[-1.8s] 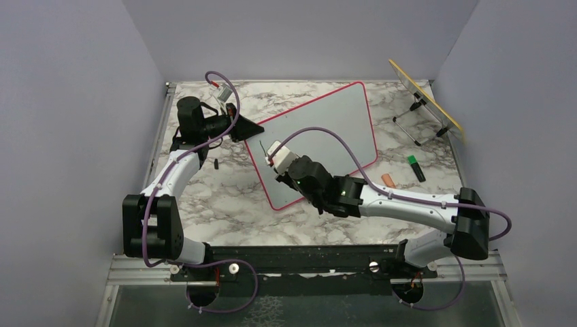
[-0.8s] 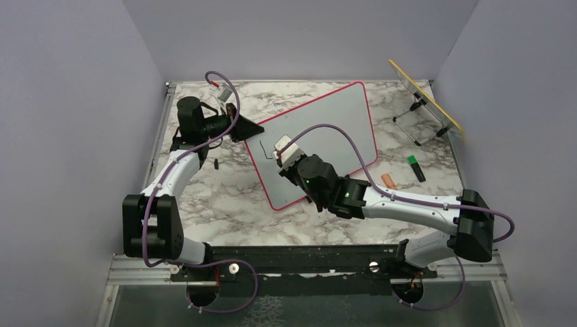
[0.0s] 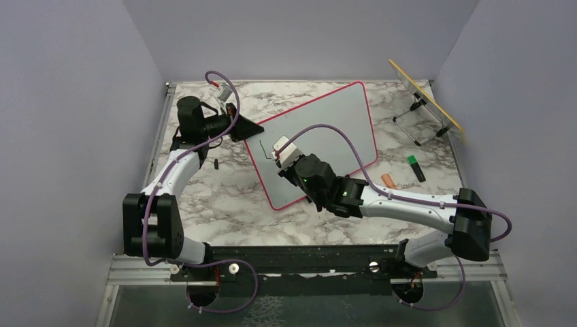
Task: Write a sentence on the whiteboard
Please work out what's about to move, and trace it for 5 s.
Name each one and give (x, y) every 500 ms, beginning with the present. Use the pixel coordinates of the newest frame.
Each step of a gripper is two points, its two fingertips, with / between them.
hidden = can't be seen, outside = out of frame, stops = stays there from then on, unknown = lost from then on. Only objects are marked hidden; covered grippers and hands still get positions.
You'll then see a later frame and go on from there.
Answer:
white marker pen: (279, 162) (279, 163) (280, 164) (281, 163) (282, 162) (282, 161) (281, 160) (284, 159) (291, 155) stops
robot's right gripper: (285, 158)/(287, 156) (287, 162)/(289, 160) (292, 162)/(294, 160) (293, 158)/(295, 156) (291, 155)/(293, 153) (290, 155)/(292, 153) (287, 155)/(289, 153) (287, 155)/(289, 153) (296, 149)/(298, 147) stops

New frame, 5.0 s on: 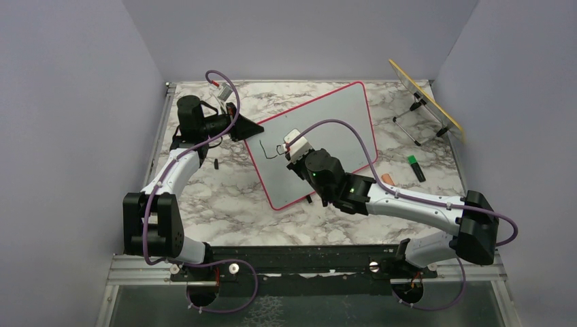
white marker pen: (290, 155) (293, 159) (294, 159) (296, 154) (298, 153) (305, 151) (307, 150) (307, 149) (310, 147) stops
robot's right gripper: (293, 152)/(295, 150) (299, 158)/(301, 156) (300, 158)/(302, 156) (301, 151)/(303, 150) (302, 148)/(304, 146) (307, 149)/(310, 148) (306, 151)/(309, 150) (307, 151)/(310, 150) (311, 148)/(313, 147) stops

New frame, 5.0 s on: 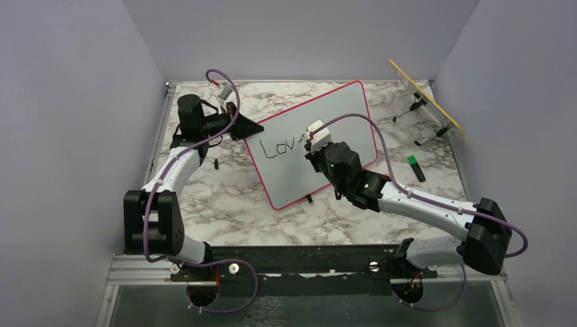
white marker pen: (309, 145) (307, 145) (307, 149) (309, 150) (315, 148) (327, 142) (331, 138) stops
robot's right gripper: (309, 146)/(311, 144) (306, 147)/(308, 145) (307, 151)/(309, 150) (310, 153)/(312, 152) (315, 151)/(317, 149) (324, 142)/(327, 141) (329, 138)/(332, 137) stops

